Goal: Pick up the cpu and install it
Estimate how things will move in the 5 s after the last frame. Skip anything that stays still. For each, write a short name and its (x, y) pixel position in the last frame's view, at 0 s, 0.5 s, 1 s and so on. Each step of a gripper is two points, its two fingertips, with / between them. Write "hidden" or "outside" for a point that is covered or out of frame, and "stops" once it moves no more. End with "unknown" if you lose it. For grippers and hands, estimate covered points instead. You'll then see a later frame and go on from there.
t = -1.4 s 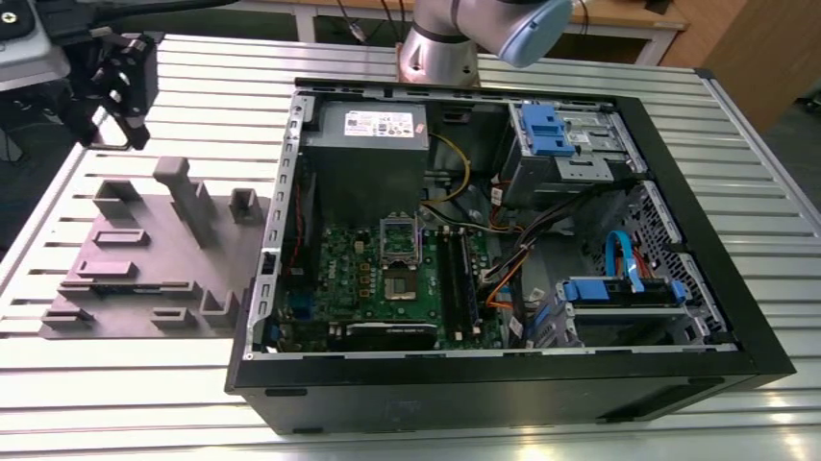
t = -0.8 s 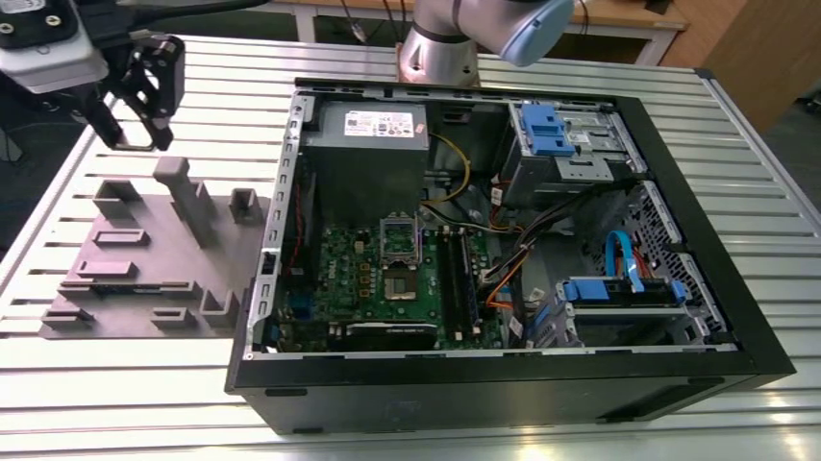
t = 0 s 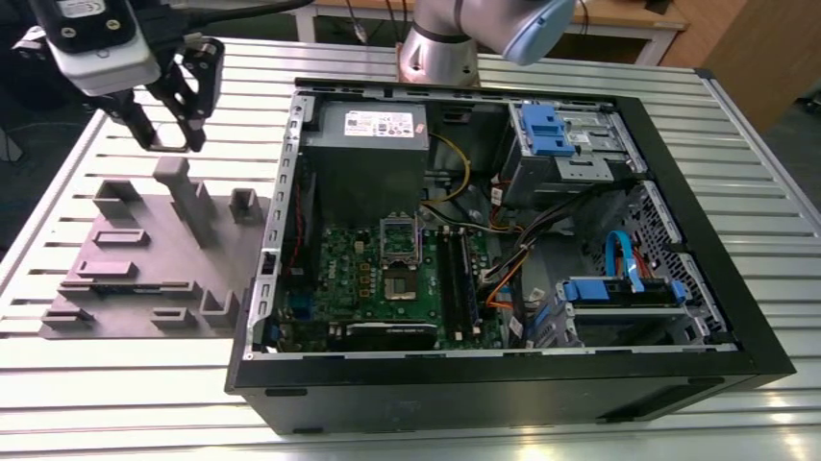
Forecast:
silver square CPU chip: (171, 137) (190, 138) (209, 139) (228, 139) (246, 140) (259, 141) (270, 141) (278, 142) (282, 143) (285, 146) (289, 149)
gripper: (196, 155)/(153, 154) (216, 155)/(173, 154) (235, 156)/(192, 154) (254, 156)/(212, 155) (273, 156)/(231, 155) (286, 156)/(245, 155) (296, 156)/(255, 155) (304, 157)/(262, 155) (308, 158)/(267, 156) (311, 161)/(269, 159) (314, 165)/(273, 162)

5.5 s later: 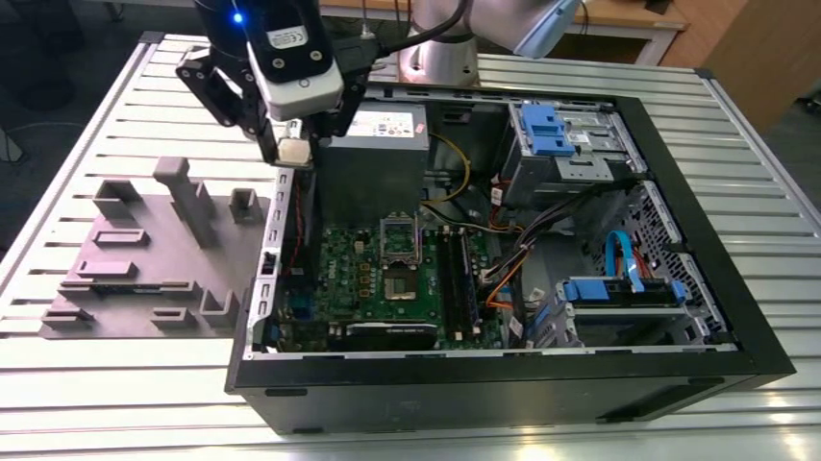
silver square CPU chip: (294, 152) (299, 155) (309, 158) (327, 161) (346, 164) (357, 170) (369, 177) (378, 182) (387, 187) (394, 191) (394, 191)
gripper: (319, 168)/(278, 165) (325, 171)/(283, 168) (333, 173)/(292, 170) (348, 175)/(307, 172) (371, 178)/(329, 175) (384, 183)/(343, 180) (392, 190)/(351, 187) (402, 196)/(361, 193) (415, 201)/(374, 198) stops

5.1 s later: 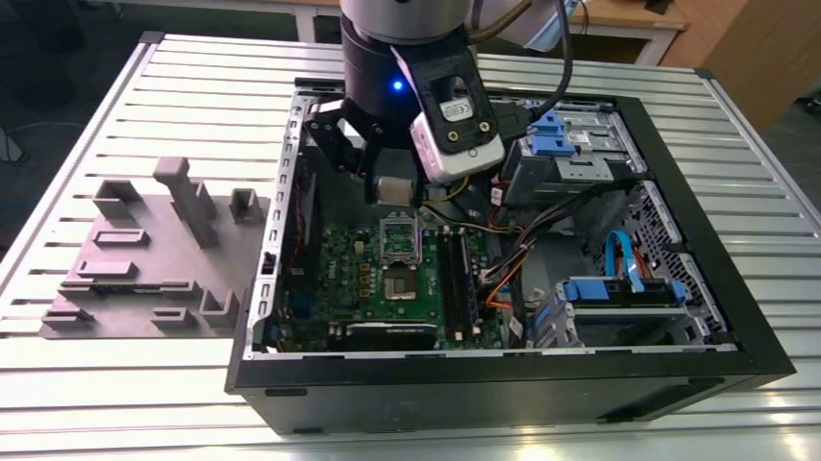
silver square CPU chip: (394, 191) (394, 192) (394, 194) (394, 196) (394, 200) (394, 205) stops
gripper: (419, 205)/(378, 202) (419, 206)/(378, 203) (419, 207)/(378, 205) (419, 208)/(379, 207) (418, 212)/(379, 211) (417, 217)/(379, 216) stops

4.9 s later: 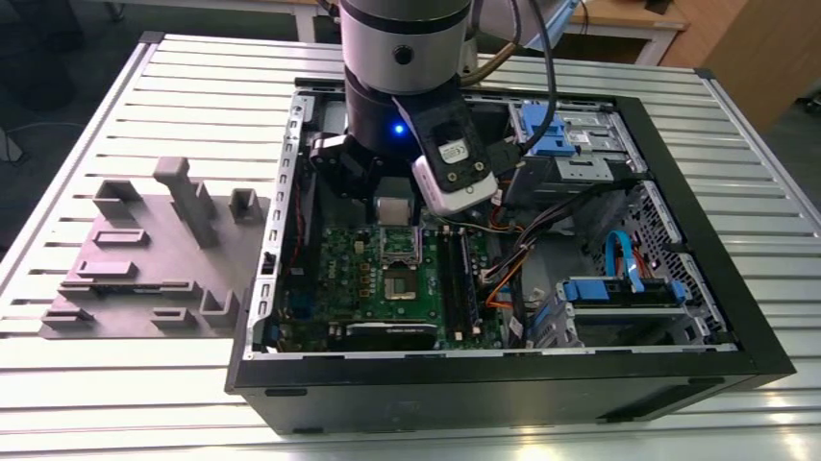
silver square CPU chip: (393, 211) (393, 210) (393, 210) (393, 210) (393, 210) (393, 210) (394, 210) (400, 212) (404, 216) (407, 221) (406, 225)
gripper: (417, 223)/(379, 222) (416, 222)/(379, 222) (416, 222)/(379, 221) (416, 221)/(379, 221) (416, 222)/(379, 222) (416, 222)/(379, 222) (416, 222)/(379, 222) (422, 223)/(385, 222) (429, 226)/(392, 226) (430, 231)/(394, 231) (429, 236)/(394, 236)

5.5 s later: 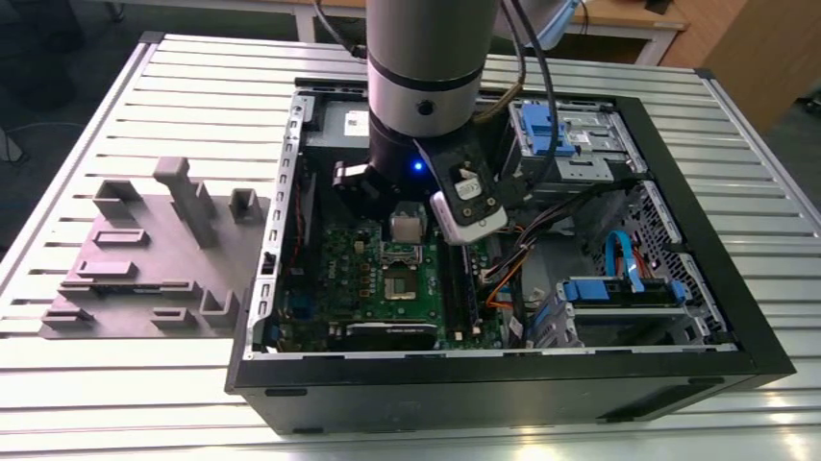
silver square CPU chip: (405, 229) (405, 230) (405, 233) (404, 238) (404, 243) (405, 247) (405, 253) (404, 258) (405, 262) (405, 266) (405, 270)
gripper: (429, 240)/(394, 240) (429, 240)/(394, 240) (428, 244)/(393, 243) (427, 248)/(393, 248) (428, 252)/(394, 253) (428, 256)/(394, 257) (427, 261)/(394, 262) (427, 267)/(394, 268) (427, 273)/(395, 273) (427, 276)/(395, 276) (427, 280)/(395, 280)

